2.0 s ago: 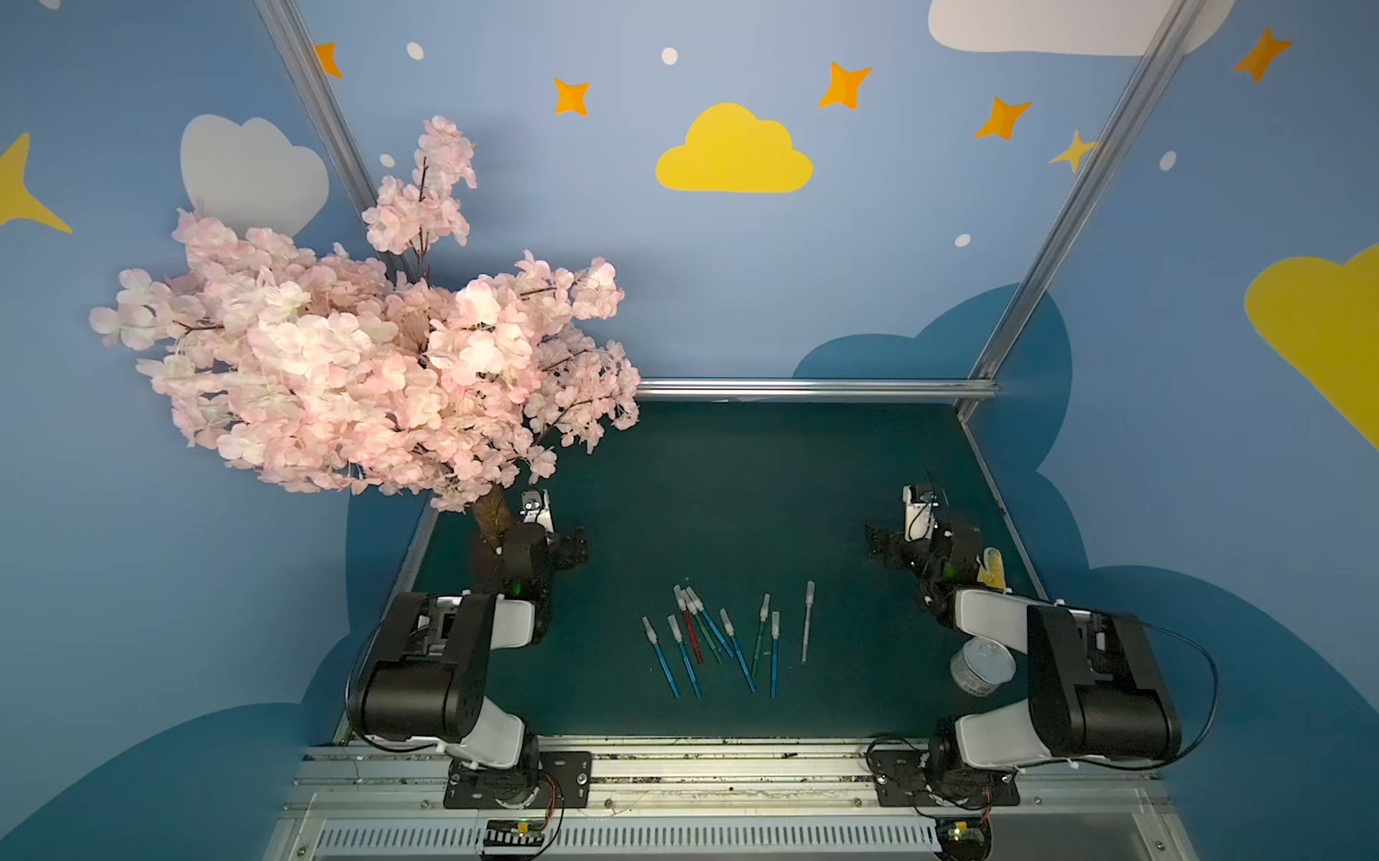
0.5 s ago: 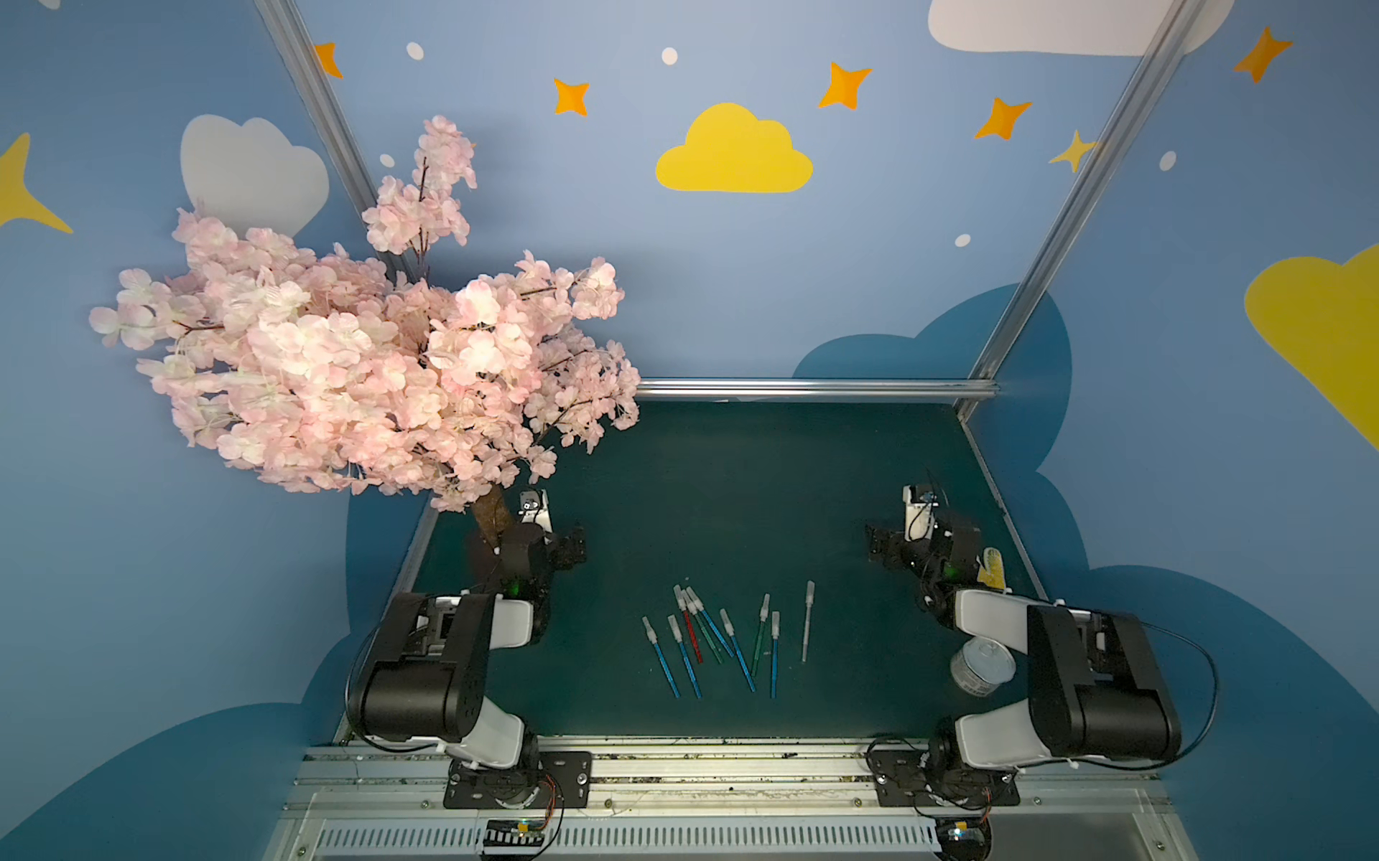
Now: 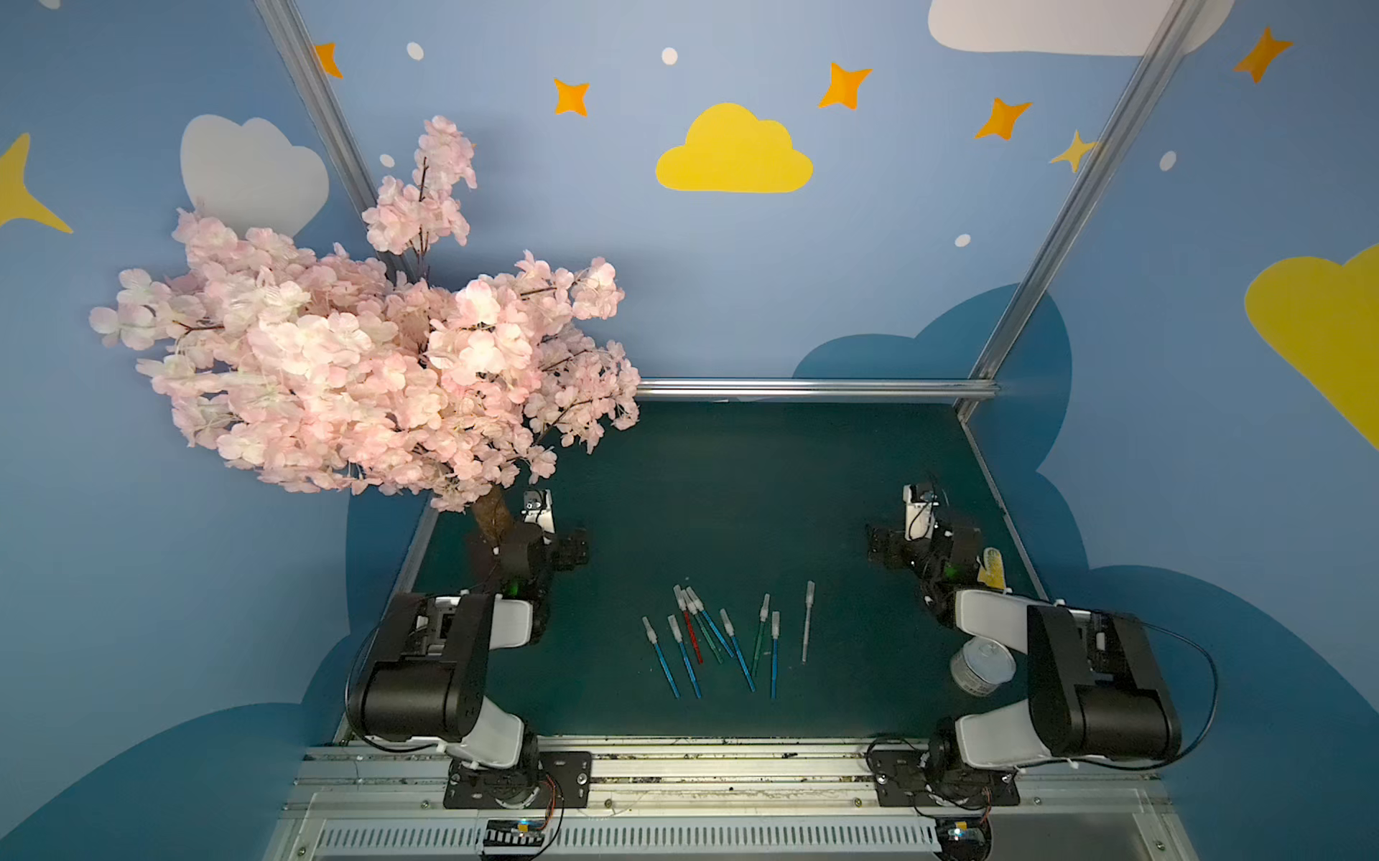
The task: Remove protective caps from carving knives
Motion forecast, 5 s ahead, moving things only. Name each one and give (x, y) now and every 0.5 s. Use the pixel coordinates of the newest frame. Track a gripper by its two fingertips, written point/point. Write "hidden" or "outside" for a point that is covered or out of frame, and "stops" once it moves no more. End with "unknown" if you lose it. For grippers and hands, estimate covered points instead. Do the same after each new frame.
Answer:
left gripper: (586, 532)/(586, 560) (586, 532)/(586, 561) (597, 525)/(597, 555) (633, 520)/(631, 554) (646, 553)/(643, 585) (654, 596)/(648, 625) (659, 622)/(648, 649) (662, 637)/(642, 664) (667, 646)/(642, 669) stops
right gripper: (868, 525)/(868, 553) (870, 523)/(870, 551) (873, 521)/(873, 551) (864, 521)/(864, 555) (849, 540)/(849, 575) (834, 565)/(834, 599) (824, 577)/(824, 613) (814, 581)/(816, 618) stops

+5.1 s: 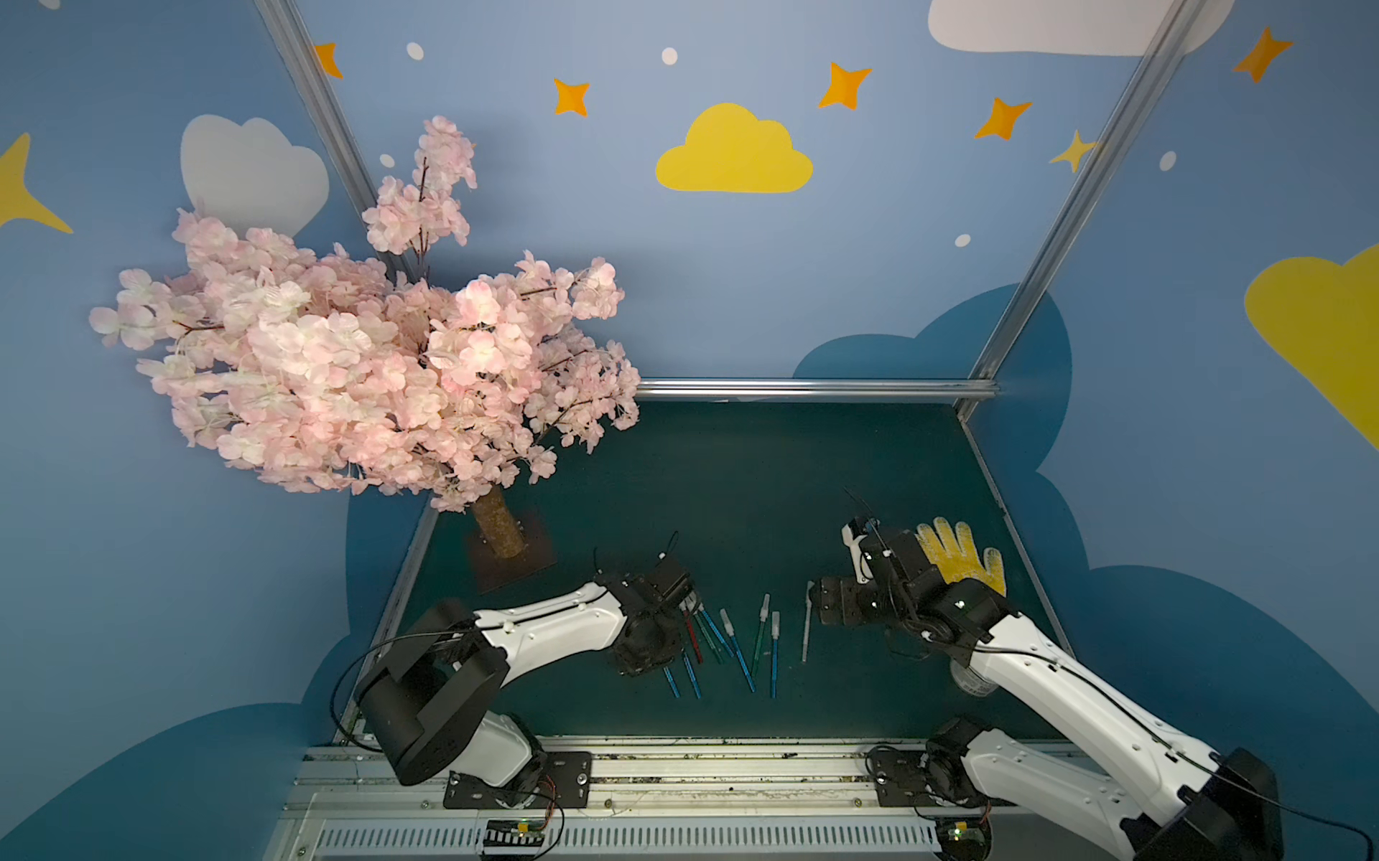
blue carving knife: (662, 659) (659, 661) (664, 654) (707, 623) (724, 616) stops
left gripper: (670, 652)/(644, 665) (664, 659)/(653, 663) (668, 652)/(657, 657) (707, 621)/(705, 629) (726, 616)/(724, 624) stops
right gripper: (810, 583)/(814, 620) (812, 583)/(814, 620) (810, 581)/(814, 616) (785, 569)/(796, 598) (758, 555)/(768, 578) (742, 555)/(752, 575) (722, 564)/(730, 579) stops

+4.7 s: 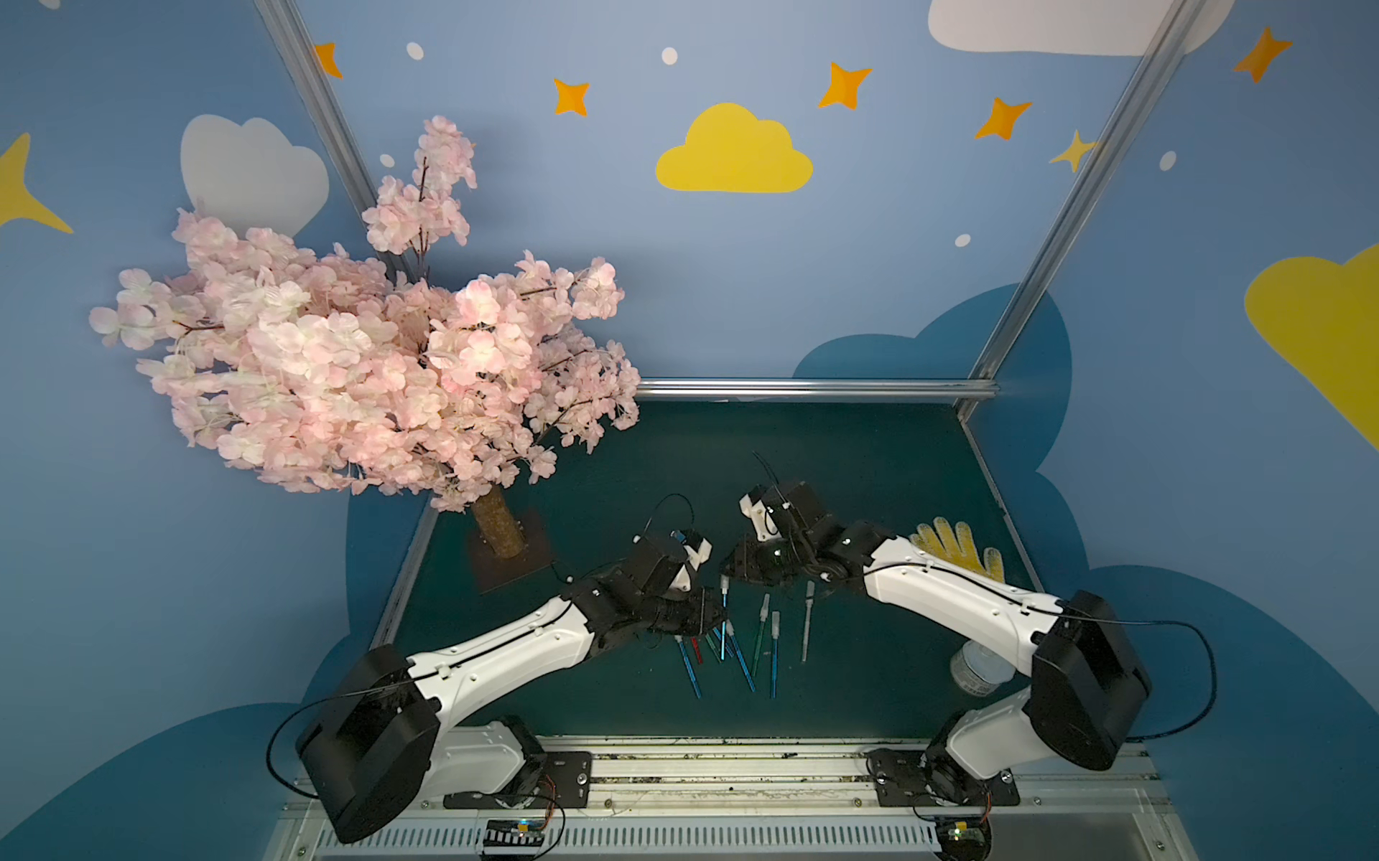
translucent protective cap: (726, 575) (728, 567) (731, 559) (739, 552) (773, 546) (806, 540) (821, 521) (814, 525) (811, 530) stops
right gripper: (722, 566)/(726, 575) (725, 557)/(729, 565) (728, 548)/(732, 556) (737, 539)/(741, 548) (770, 534)/(775, 543) (804, 530)/(808, 538) (819, 510)/(823, 519) (811, 516)/(819, 520) stops

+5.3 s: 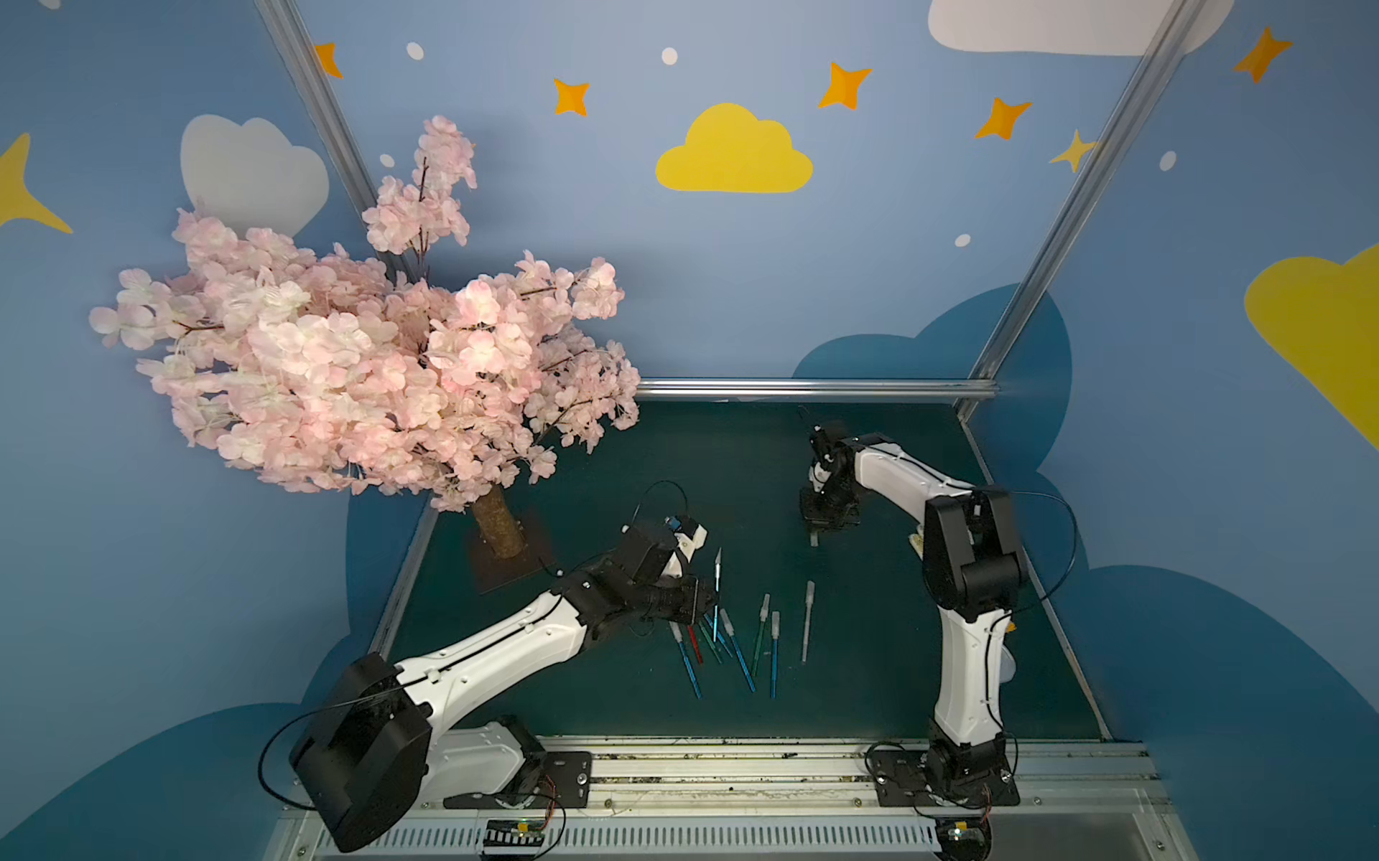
blue carving knife: (715, 598) (717, 598) (717, 596) (709, 589) (705, 579) (699, 577) (689, 561) (678, 541) (666, 529) (653, 535) (649, 539)
left gripper: (717, 601)/(715, 609) (720, 601)/(717, 609) (720, 598)/(717, 607) (711, 589)/(709, 598) (707, 579)/(705, 588) (701, 577)/(699, 586) (693, 562)/(688, 568) (683, 542)/(674, 546) (672, 530)/(661, 533) (658, 533)/(647, 535) (658, 536)/(641, 538)

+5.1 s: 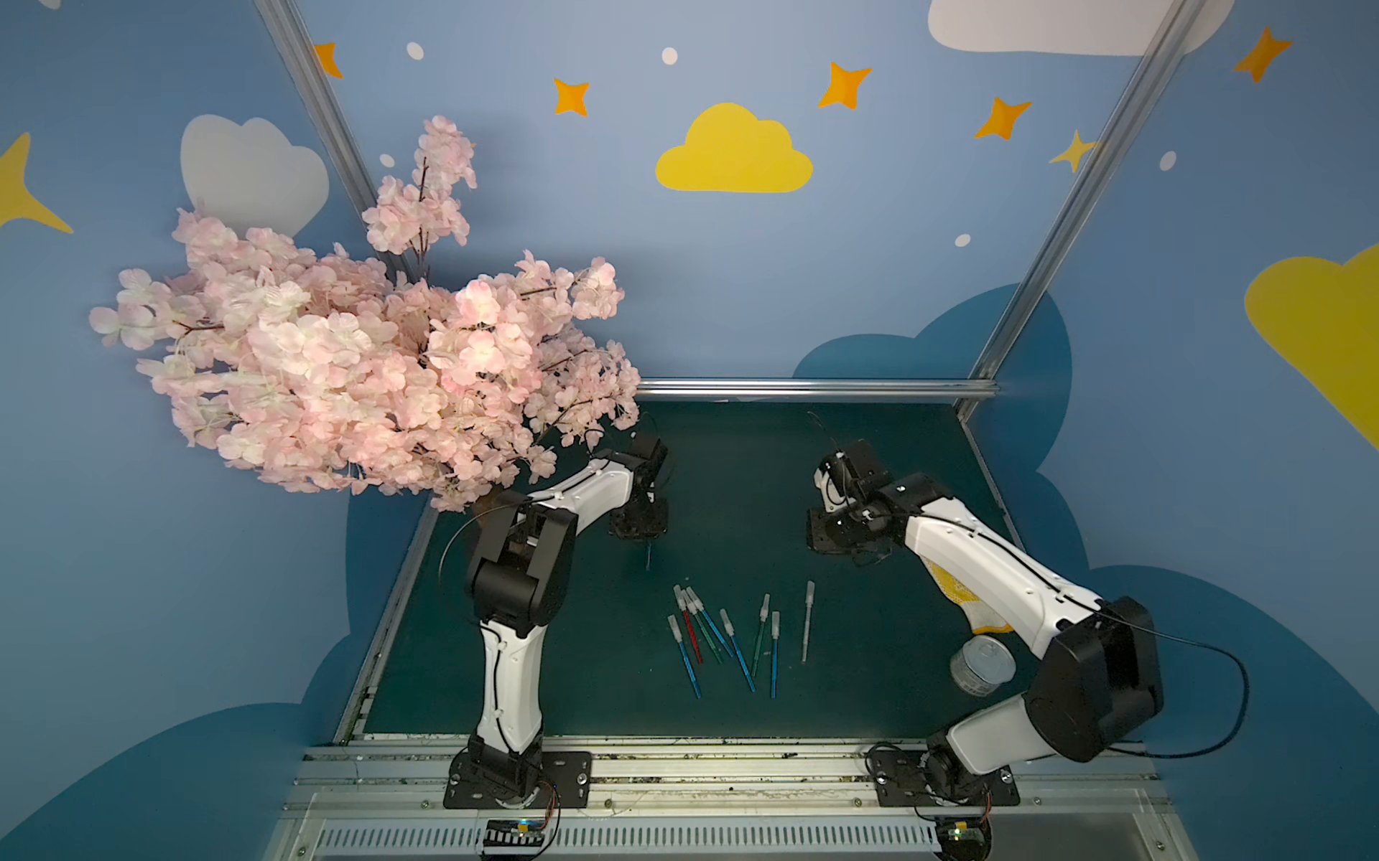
left gripper: (659, 536)/(640, 538) (666, 562)/(632, 567) (685, 615)/(651, 625) (701, 652)/(669, 660) (699, 661)/(669, 669) (696, 664)/(669, 672) (693, 666)/(671, 672) (686, 669)/(671, 673) (696, 658)/(678, 665) (713, 644)/(695, 655) (727, 634)/(716, 648)
right gripper: (808, 525)/(819, 551) (807, 535)/(815, 563) (807, 558)/(816, 589) (817, 579)/(830, 611) (818, 579)/(830, 611) (819, 579)/(830, 612) (819, 579)/(830, 613) (818, 580)/(828, 613) (814, 580)/(825, 612) (805, 574)/(817, 604) (792, 565)/(807, 593)

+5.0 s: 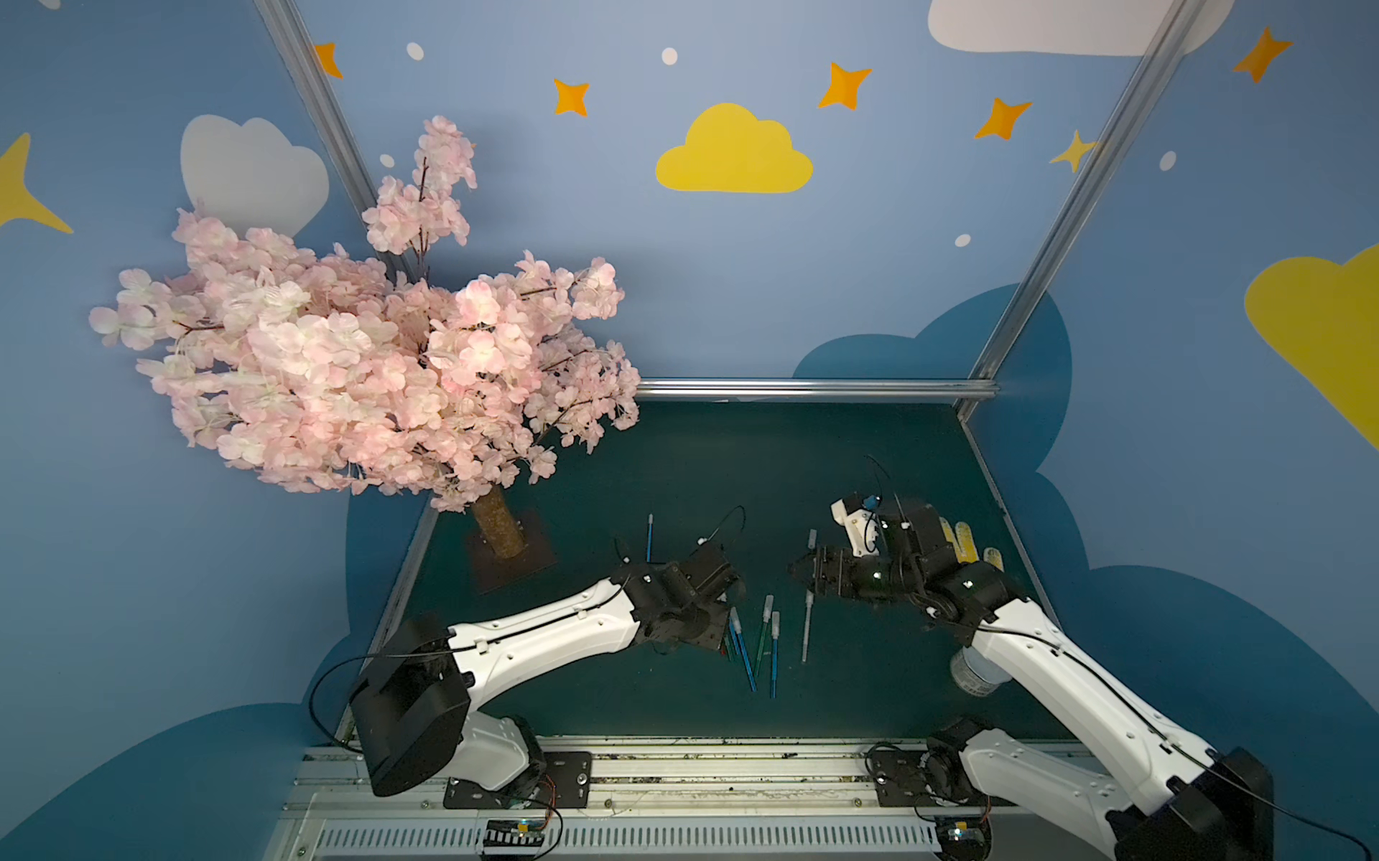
blue carving knife: hidden hidden (653, 639) (653, 639) (653, 639) (656, 641) (679, 634) (704, 625) (727, 617) (748, 609) (745, 609)
left gripper: (728, 633)/(717, 648) (720, 639)/(705, 652) (686, 641)/(668, 657) (672, 647)/(650, 661) (671, 651)/(644, 662) (664, 652)/(646, 658) (682, 644)/(672, 649) (706, 633)/(698, 640) (728, 624)/(722, 632) (748, 616)/(743, 624) (748, 616)/(743, 624)
right gripper: (791, 564)/(806, 592) (786, 562)/(802, 590) (782, 565)/(797, 591) (779, 567)/(794, 593) (778, 570)/(793, 594) (778, 570)/(793, 594) (779, 569)/(794, 593) (773, 564)/(787, 586) (762, 557)/(774, 577) (752, 552)/(762, 568) (750, 560)/(758, 570)

